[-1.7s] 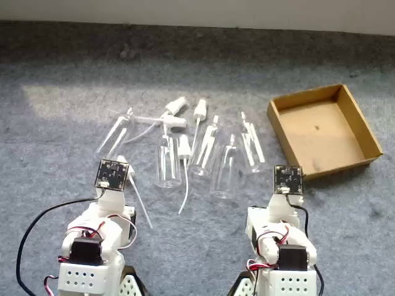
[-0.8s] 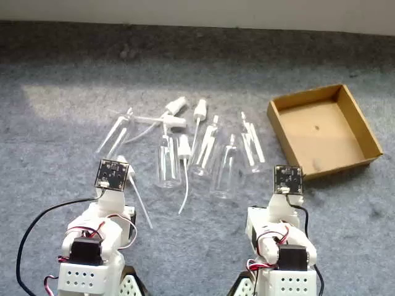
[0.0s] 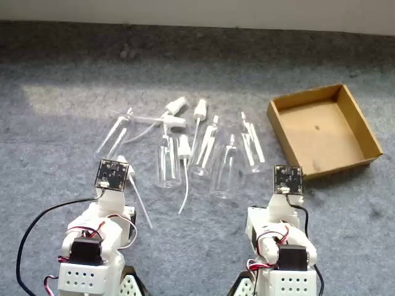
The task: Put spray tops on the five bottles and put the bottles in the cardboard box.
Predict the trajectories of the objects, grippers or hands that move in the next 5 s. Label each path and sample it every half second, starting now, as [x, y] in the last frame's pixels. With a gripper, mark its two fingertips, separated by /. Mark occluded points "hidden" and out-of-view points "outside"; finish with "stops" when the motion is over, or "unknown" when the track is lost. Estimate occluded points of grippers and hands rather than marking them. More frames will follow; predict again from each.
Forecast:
right gripper: [270, 202]/[276, 202] [270, 202]/[276, 202] [271, 200]/[278, 200] [276, 194]/[283, 194] [280, 188]/[287, 188] [292, 190]/[299, 190] [288, 173]/[296, 171] [251, 145]/[261, 143] [239, 135]/[267, 130] [232, 138]/[268, 133] [236, 140]/[269, 136]

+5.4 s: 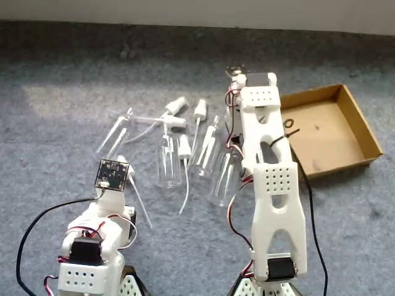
clear plastic bottle: [252, 144] hidden [277, 130] [290, 155] [282, 180] [262, 180] [257, 181] [256, 182] stops
left gripper: [122, 200]/[128, 202] [122, 200]/[128, 202] [122, 200]/[128, 202] [122, 200]/[128, 202] [121, 200]/[127, 202] [115, 199]/[122, 200] [97, 190]/[103, 190] [95, 182]/[101, 182] [109, 170]/[118, 170] [118, 164]/[133, 161] [118, 165]/[149, 157]
right gripper: [239, 145]/[262, 140] [254, 125]/[278, 122] [264, 118]/[292, 114] [270, 140]/[308, 135] [261, 166]/[297, 161] [241, 166]/[273, 161] [236, 167]/[269, 164] [236, 169]/[268, 165] stops

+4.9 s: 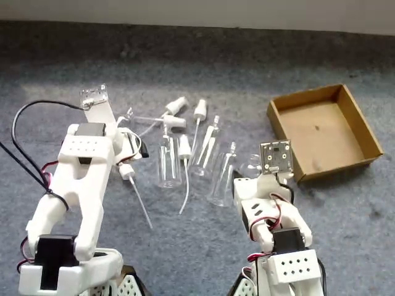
clear plastic bottle: [255, 184] [255, 184] [254, 186] [254, 186] [254, 186] [248, 186] [240, 180] [233, 172] [231, 165] stops
white spray top with tube: [132, 184] [132, 184] [132, 184] [132, 186] [137, 187] [147, 165] [148, 130] [156, 96] [198, 76] [218, 76] [230, 83]
clear plastic bottle: [225, 176] [225, 176] [225, 176] [225, 176] [225, 176] [225, 176] [221, 174] stops
white spray top with tube: [185, 165] [185, 165] [185, 165] [185, 165] [185, 165] [186, 165] [181, 164] [176, 163] [177, 163] stops
left gripper: [117, 163]/[148, 155] [119, 171]/[148, 164] [120, 173]/[139, 168] [123, 176]/[135, 172] [129, 175]/[141, 174] [139, 151]/[151, 151] [139, 121]/[155, 120] [147, 92]/[167, 91] [189, 71]/[211, 73] [208, 69]/[231, 74] [221, 75]/[243, 83]
right gripper: [235, 170]/[267, 166] [234, 171]/[266, 167] [234, 174]/[266, 170] [234, 174]/[266, 170] [234, 174]/[266, 170] [228, 176]/[259, 171] [220, 166]/[249, 160] [214, 155]/[241, 147] [213, 146]/[238, 135] [211, 144]/[238, 131] [211, 144]/[238, 131]

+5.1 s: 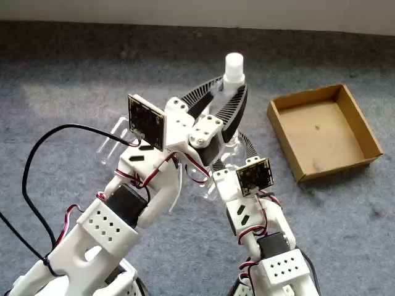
white spray top with tube: [233, 84] [213, 75] [222, 101] [217, 89] [219, 109] [222, 129] [226, 134] [228, 135] [228, 137] [227, 139] [227, 141]
left gripper: [224, 76]/[246, 84] [202, 68]/[225, 75] [212, 93]/[233, 101] [207, 80]/[230, 86] [210, 99]/[230, 106] [212, 118]/[231, 126] [217, 123]/[235, 131] [220, 124]/[237, 133] [220, 126]/[237, 135] [218, 131]/[238, 140] [215, 135]/[240, 147]

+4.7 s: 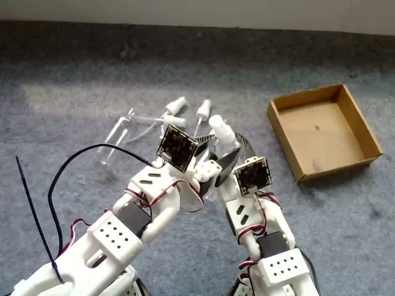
clear plastic bottle: [231, 163] [231, 163] [231, 163] [233, 163] [233, 163] [233, 163] [233, 163] [233, 163] [244, 166] [273, 154] [308, 123]
white spray top with tube: [227, 141] [227, 141] [230, 139] [231, 138] [231, 138] [231, 138] [231, 137] [231, 137] [243, 142] [275, 128] [315, 95]
left gripper: [215, 135]/[241, 146] [215, 136]/[239, 148] [206, 133]/[246, 157] [207, 131]/[250, 152] [208, 121]/[238, 135] [208, 111]/[226, 118] [207, 105]/[217, 107] [201, 103]/[210, 105] [173, 116]/[182, 118] [147, 150]/[157, 152] [143, 178]/[152, 180]
right gripper: [211, 144]/[236, 133] [211, 144]/[236, 133] [212, 144]/[238, 133] [213, 144]/[240, 131] [213, 144]/[240, 131] [213, 144]/[240, 131] [213, 144]/[240, 131] [214, 144]/[241, 131] [226, 150]/[256, 142] [254, 136]/[288, 131] [290, 102]/[325, 103]

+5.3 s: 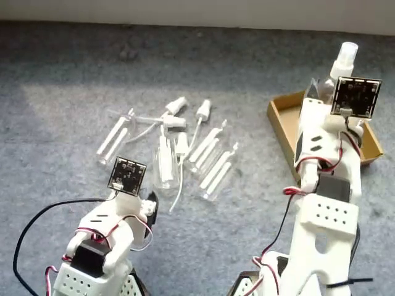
clear plastic bottle: [329, 102] [335, 103] [334, 90] [339, 82] [343, 83] [342, 84] [338, 96] stops
white spray top with tube: [339, 73] [343, 81] [341, 70] [346, 63] [350, 64] [350, 65] [343, 76] [345, 76] [346, 76] [348, 76] [350, 75]
left gripper: [146, 190]/[154, 191] [150, 187]/[157, 189] [150, 187]/[157, 189] [151, 181]/[158, 182] [151, 181]/[158, 182] [145, 178]/[153, 179] stops
right gripper: [313, 80]/[347, 86] [320, 86]/[349, 91] [322, 74]/[347, 80] [327, 65]/[352, 71] [331, 67]/[356, 73] [330, 68]/[355, 75] [325, 81]/[352, 86] [325, 82]/[354, 89] [325, 83]/[356, 90] stops

